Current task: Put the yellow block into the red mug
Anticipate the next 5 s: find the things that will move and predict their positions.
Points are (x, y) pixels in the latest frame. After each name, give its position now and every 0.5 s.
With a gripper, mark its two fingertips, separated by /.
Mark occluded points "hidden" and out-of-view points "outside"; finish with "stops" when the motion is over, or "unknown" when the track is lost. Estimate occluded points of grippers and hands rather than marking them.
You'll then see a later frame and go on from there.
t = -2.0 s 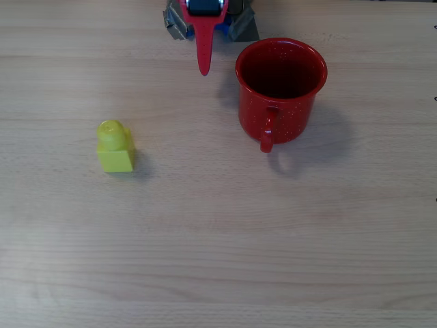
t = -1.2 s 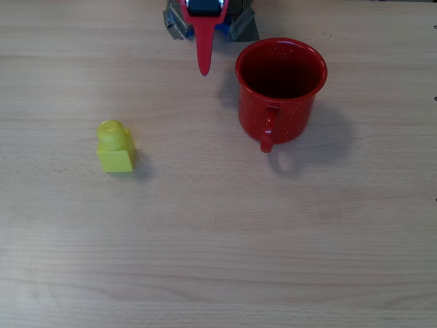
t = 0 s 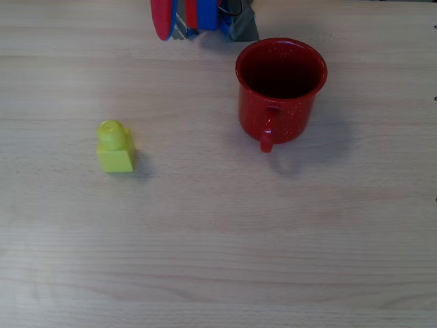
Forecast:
yellow toy block: (115, 147) (115, 147) (115, 147) (115, 147) (115, 147) (115, 147) (117, 143) (119, 133) (125, 105) (179, 45) (254, 13)
red and blue gripper: (163, 39)/(167, 38) (113, 28)/(118, 27) (86, 54)/(92, 46) (96, 109)/(109, 71) (103, 150)/(116, 99) (101, 166)/(113, 116) (103, 165)/(114, 120) (103, 150)/(117, 113) (107, 118)/(124, 85) (165, 55)/(177, 23) (247, 16)/(242, 3)

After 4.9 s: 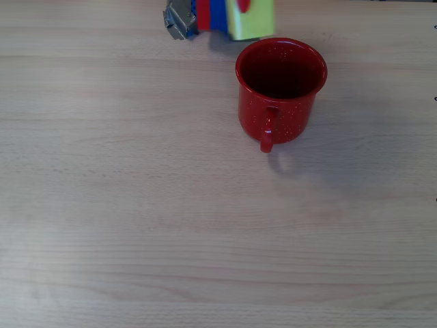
yellow toy block: (251, 10) (263, 27) (274, 44) (279, 63) (275, 97) (273, 99) stops
red and blue gripper: (244, 12)/(240, 0) (259, 32)/(249, 16) (274, 52)/(258, 33) (284, 67)/(263, 45) (293, 76)/(263, 54) (288, 75)/(263, 55) (270, 65)/(259, 56) (236, 65)/(236, 65) (206, 56)/(208, 58) (197, 53)/(198, 56) (206, 70)/(207, 71)

